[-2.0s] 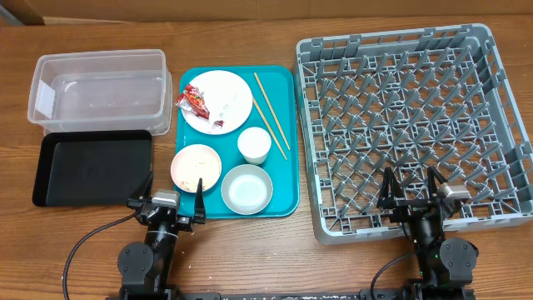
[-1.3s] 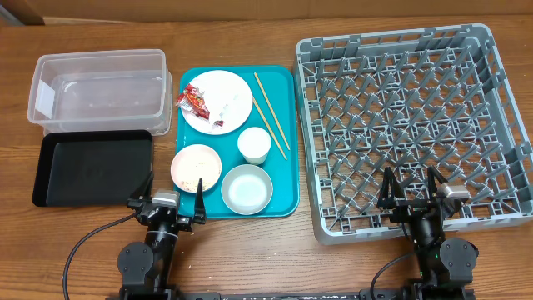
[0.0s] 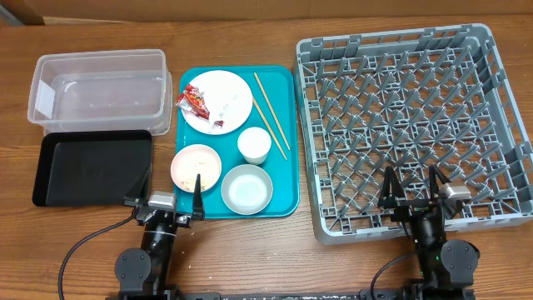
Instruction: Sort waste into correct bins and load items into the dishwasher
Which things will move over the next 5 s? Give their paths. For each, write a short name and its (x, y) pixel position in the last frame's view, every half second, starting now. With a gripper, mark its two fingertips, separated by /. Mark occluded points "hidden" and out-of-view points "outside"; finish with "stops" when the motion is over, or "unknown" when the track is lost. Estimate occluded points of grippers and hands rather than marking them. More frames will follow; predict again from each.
red snack wrapper: (195, 103) (195, 103) (195, 103) (195, 103) (195, 103) (195, 103) (199, 108) (217, 123) (173, 73) (126, 95) (112, 111)
crumpled white napkin: (221, 104) (221, 104) (221, 104) (221, 104) (221, 104) (221, 104) (221, 104) (217, 113) (177, 59) (127, 81) (137, 94)
robot's left gripper: (151, 169)/(198, 175) (152, 168)/(200, 178) (149, 165)/(198, 176) (148, 114)/(197, 125) (153, 78)/(198, 83) (181, 83)/(220, 74) (187, 100)/(222, 92) (213, 107)/(213, 107) (164, 49)/(164, 49) (109, 92)/(134, 75) (99, 74)/(131, 58)
robot's right gripper: (389, 167)/(431, 166) (389, 167)/(434, 159) (392, 170)/(437, 161) (395, 148)/(440, 144) (391, 124)/(435, 126) (388, 132)/(431, 136) (384, 137)/(426, 141) stops

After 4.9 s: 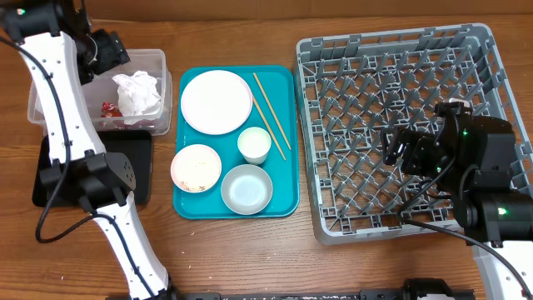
robot's left gripper: (95, 80)/(127, 63) (168, 56)/(203, 50) (189, 56)/(224, 54) (188, 55)/(224, 53) (189, 51)/(224, 49) (188, 56)/(224, 54) (193, 57)/(227, 55) (222, 64)/(255, 66) (200, 99)/(234, 98) (200, 136)/(220, 132) (208, 151)/(224, 147)

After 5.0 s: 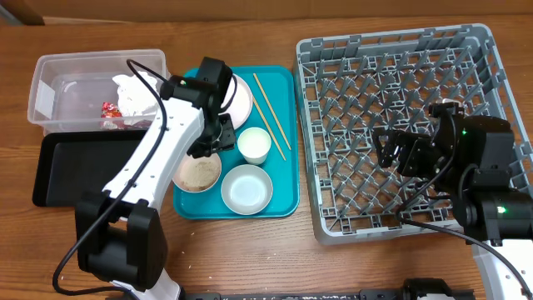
small pink bowl: (196, 168) (196, 168) (196, 167) (193, 169) (168, 152) (139, 144) (109, 143) (110, 141) (109, 140) (127, 127) (178, 130)
rice leftovers: (197, 174) (197, 174) (197, 173) (194, 175) (167, 158) (138, 159) (108, 172) (112, 172) (114, 171) stops
robot's left gripper: (208, 151)/(224, 147) (209, 152)/(226, 147) (216, 162)/(223, 160) (219, 167)/(219, 167) (210, 142)/(210, 142) (142, 125)/(142, 125) (101, 136)/(101, 135) (100, 129)/(100, 129) (92, 131)/(92, 131) (116, 106)/(116, 106) (210, 127)/(210, 127)

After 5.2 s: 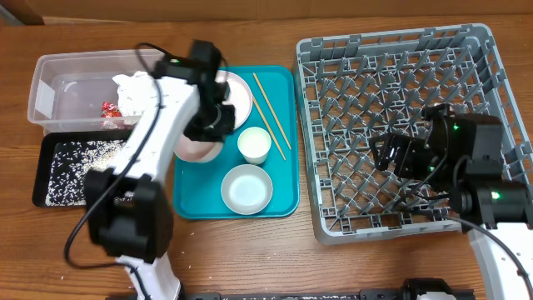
small pink bowl: (199, 140) (209, 157) stops
white cup: (254, 145) (257, 145) (256, 145) (256, 144) (263, 131) (281, 97) (294, 90) (301, 91) (307, 96) (336, 126) (355, 178)
robot's left gripper: (223, 141)/(223, 141) (216, 158)/(237, 158) (223, 119)/(247, 120) (238, 133)/(253, 135) (251, 137)/(251, 137) (273, 100)/(273, 100) (289, 94)/(289, 94) (299, 98)/(299, 98) (297, 100)/(298, 93) (235, 87)/(241, 83) (203, 77)/(212, 75)
robot's right gripper: (371, 147)/(410, 152) (370, 147)/(408, 153) (370, 147)/(409, 153) (370, 146)/(409, 151) (369, 142)/(406, 147) (347, 113)/(373, 111) (310, 105)/(323, 93) (302, 100)/(312, 90) (304, 99)/(310, 92) (340, 129)/(357, 134) (355, 187)/(382, 191)

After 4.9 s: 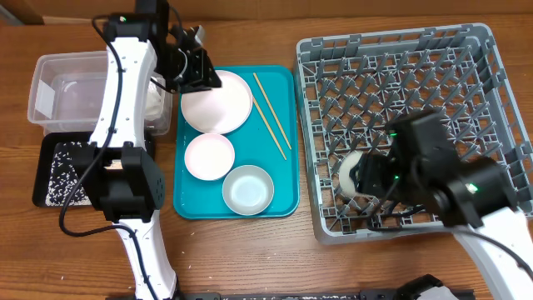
small pink bowl: (209, 157) (209, 157) (209, 157) (209, 157) (209, 157) (209, 157) (209, 149) (229, 124) (332, 33) (358, 32) (349, 47)
white cup: (356, 174) (349, 194) (341, 213) stops
robot's left gripper: (212, 86)/(220, 83) (195, 64)/(208, 63) (190, 66)/(206, 65) (189, 69)/(205, 68) (164, 63)/(190, 61) (100, 67)/(150, 56) stops
robot's right gripper: (358, 177)/(384, 182) (342, 199)/(368, 201) (331, 203)/(367, 205) (304, 141)/(337, 142) (241, 148)/(267, 140) (231, 145)/(247, 141) (238, 151)/(238, 151) (250, 116)/(250, 116) (364, 29)/(364, 29) (374, 37)/(374, 37) (363, 53)/(363, 53)

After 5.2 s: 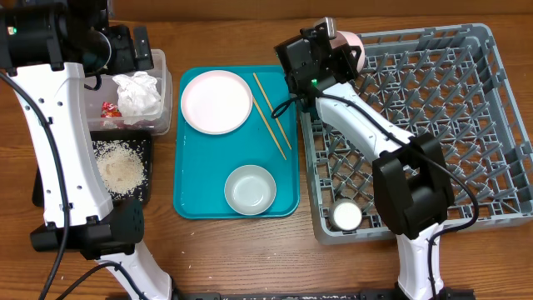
small pink bowl: (346, 52) (337, 61) (330, 74) (322, 88) stops
pale grey bowl: (250, 190) (250, 190) (250, 190) (250, 190) (250, 190) (257, 170) (294, 133) (360, 115) (356, 112) (353, 114) (356, 110)
robot's right gripper: (362, 55)/(362, 55) (350, 61)/(356, 58) (324, 72)/(342, 60) (293, 99)/(326, 83) (261, 185)/(283, 179) (278, 185)/(278, 185) (370, 119)/(370, 119) (382, 119)/(382, 119) (377, 120)/(377, 120) (365, 130)/(373, 129) (345, 122)/(366, 123)

